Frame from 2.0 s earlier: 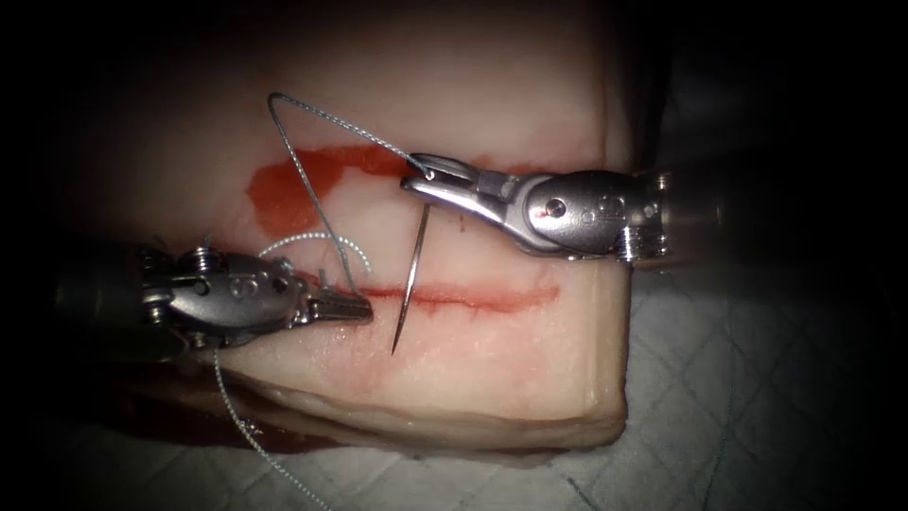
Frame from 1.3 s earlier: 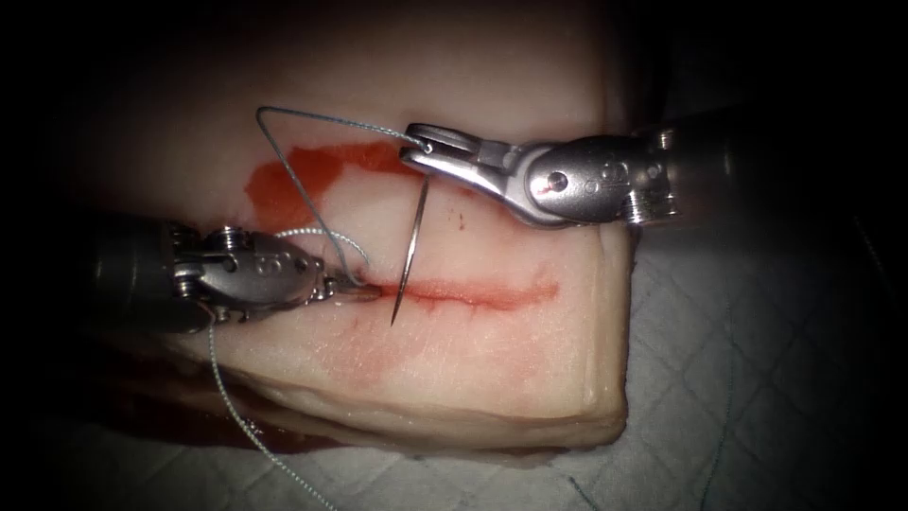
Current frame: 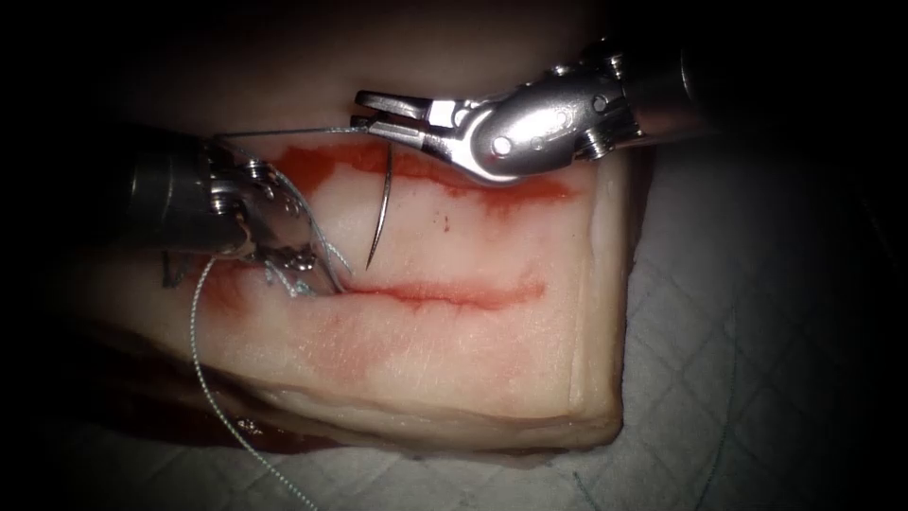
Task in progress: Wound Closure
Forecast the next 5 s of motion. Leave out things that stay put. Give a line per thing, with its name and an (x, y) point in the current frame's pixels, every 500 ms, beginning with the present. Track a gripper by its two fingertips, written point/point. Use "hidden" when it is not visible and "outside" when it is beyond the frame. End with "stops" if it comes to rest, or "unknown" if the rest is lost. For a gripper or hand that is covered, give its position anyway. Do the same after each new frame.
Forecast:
curved suture needle: (383, 196) (369, 220) (383, 210) (376, 217) (372, 236) (367, 250) (373, 237) (369, 238) (372, 229) stops
right gripper: (350, 122)/(356, 97) (331, 148)/(335, 124) (345, 143)/(349, 119) (333, 152)/(338, 128) (326, 170)/(329, 146) (326, 192)/(329, 169) (336, 175)/(340, 149) (339, 173)/(343, 148) (342, 159)/(348, 136) (349, 162)/(357, 138) (354, 163)/(361, 139)

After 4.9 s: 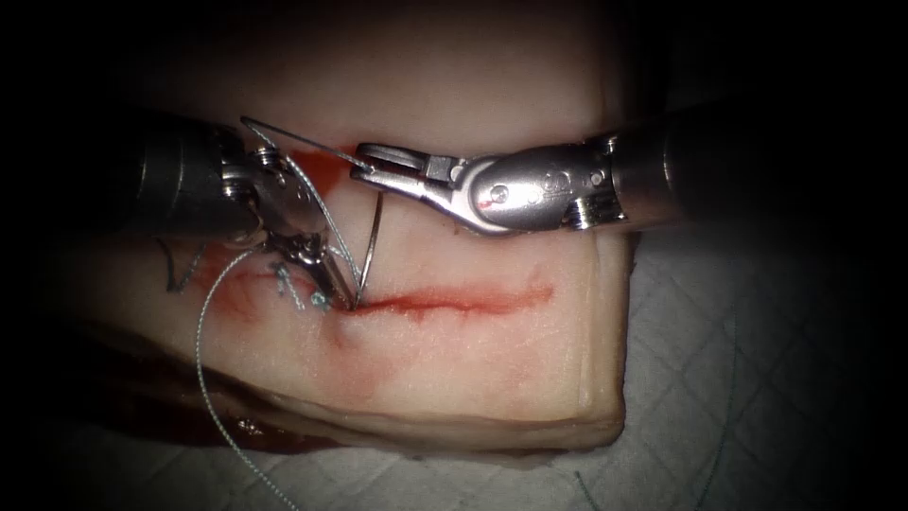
curved suture needle: (372, 237) (383, 200) (387, 204) (394, 220) (409, 215) (421, 205) (424, 200) (411, 213) (387, 231) (384, 237) (395, 229)
right gripper: (350, 172)/(357, 148) (366, 126)/(377, 104) (367, 133)/(377, 111) (370, 148)/(377, 124) (388, 135)/(395, 111) (396, 127)/(403, 103) (394, 129)/(400, 104) (384, 141)/(390, 115) (357, 158)/(363, 132) (351, 167)/(358, 143) (362, 159)/(368, 134)

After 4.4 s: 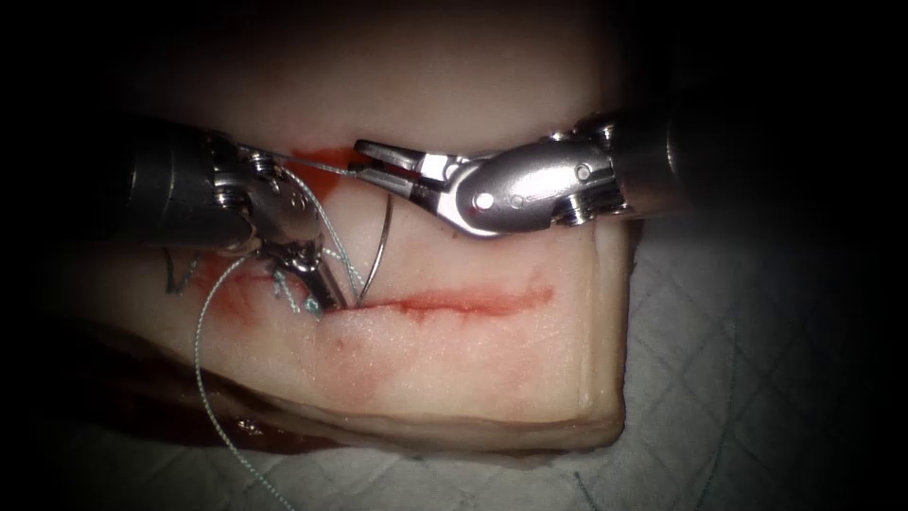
curved suture needle: (382, 238) (393, 230) (403, 222) (414, 214) (404, 223) (394, 232) (384, 241) (376, 246) (368, 250) (364, 248) (366, 235)
right gripper: (349, 169)/(356, 145) (360, 160)/(366, 136) (371, 152)/(376, 127) (382, 143)/(386, 118) (370, 151)/(375, 126) (359, 159)/(364, 135) (348, 168)/(353, 143) (338, 175)/(344, 150) (328, 182)/(335, 156) (323, 180)/(331, 154) (327, 165)/(334, 140)

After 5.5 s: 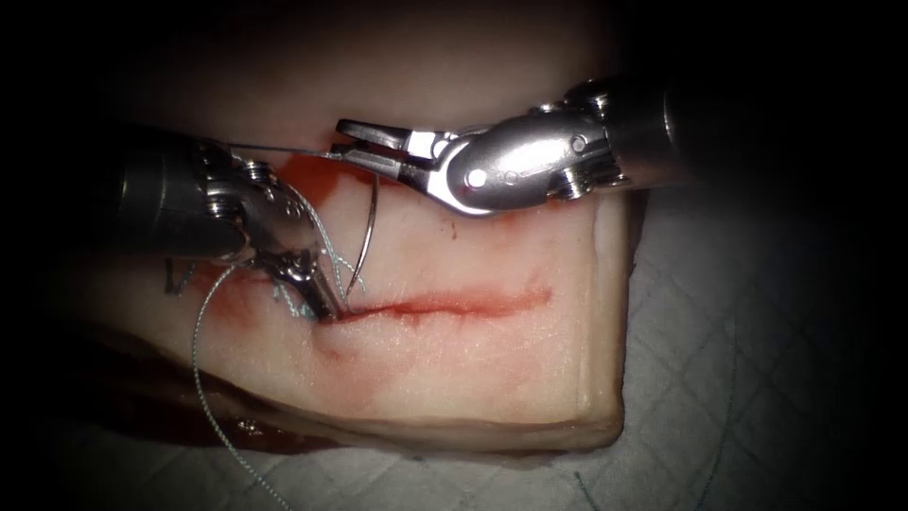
curved suture needle: (369, 223) (371, 223) (373, 224) (376, 226) (380, 234) (370, 248) (368, 253) (364, 259) (363, 258) (358, 262) (353, 269)
right gripper: (331, 150)/(338, 125) (333, 151)/(340, 125) (335, 151)/(342, 126) (337, 153)/(344, 128) (342, 159)/(348, 135) (331, 175)/(338, 148) (328, 178)/(334, 152) (323, 185)/(330, 158) (322, 184)/(329, 157) (317, 187)/(324, 162) (314, 195)/(321, 169)

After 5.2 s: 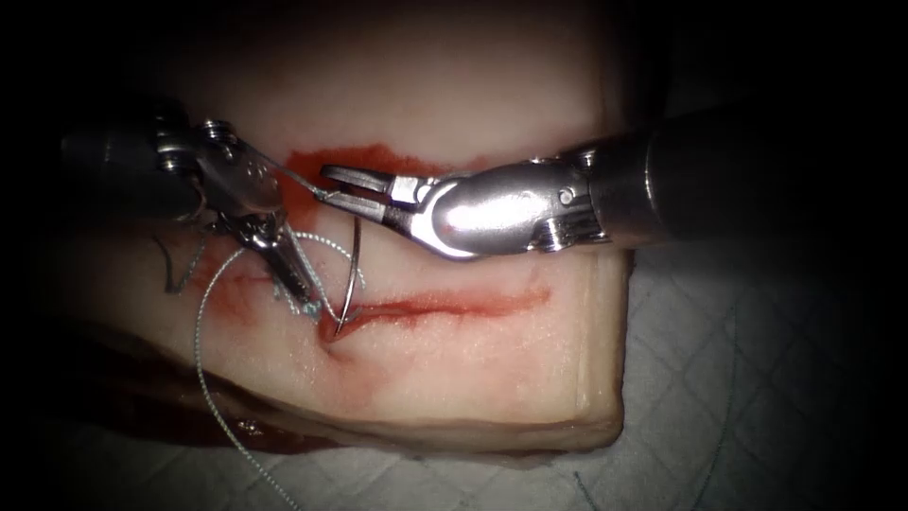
curved suture needle: (353, 270) (358, 269) (363, 260) (360, 255) (360, 251) (362, 253) (360, 257) (355, 257) (359, 259) (361, 262) (356, 273)
braided suture thread: (261, 285) (264, 280) (272, 271) (275, 263) (278, 260) (282, 263) (280, 269) (274, 273) (275, 274) (275, 276) (272, 286)
left gripper: (321, 307)/(311, 312) (280, 275)/(272, 281) (271, 278)/(253, 300) (299, 283)/(224, 376) (329, 281)/(252, 395) (361, 298)/(325, 360) (378, 287)/(345, 356) (385, 248)/(324, 379) (388, 253)/(320, 391) (383, 311)/(352, 376) (377, 348)/(367, 370)
right gripper: (315, 196)/(322, 170) (330, 190)/(336, 169) (349, 183)/(357, 162) (350, 180)/(357, 164) (351, 183)/(357, 171) (354, 196)/(360, 185) (351, 201)/(357, 190) (344, 196)/(351, 186) (347, 198)/(354, 188) (349, 201)/(356, 191) (343, 218)/(366, 190)

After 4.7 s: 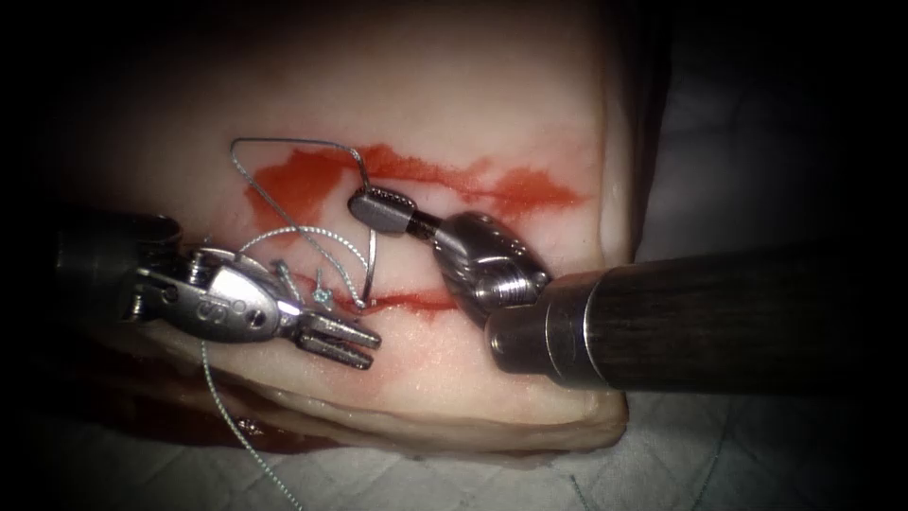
curved suture needle: (362, 263) (352, 280) (327, 285) (202, 255) (71, 206) hidden hidden (85, 119) (86, 160) (116, 106) (106, 85)
braided suture thread: (275, 277) (271, 292) (263, 311) (251, 319) (244, 302) (244, 283) (239, 289) (232, 309) (233, 311) (235, 292) (262, 317)
left gripper: (379, 342)/(370, 363) (375, 352)/(366, 374) (348, 292)/(341, 308) (315, 224)/(312, 234) outside outside outside outside outside outside outside
right gripper: (349, 202)/(356, 192) (340, 229)/(373, 188) (348, 205)/(392, 157) (345, 189)/(391, 141) (335, 190)/(382, 142) (327, 190)/(377, 141) (331, 188)/(382, 139) (339, 185)/(386, 137) (323, 194)/(348, 160) (261, 277)/(264, 264) (294, 406)/(298, 397)

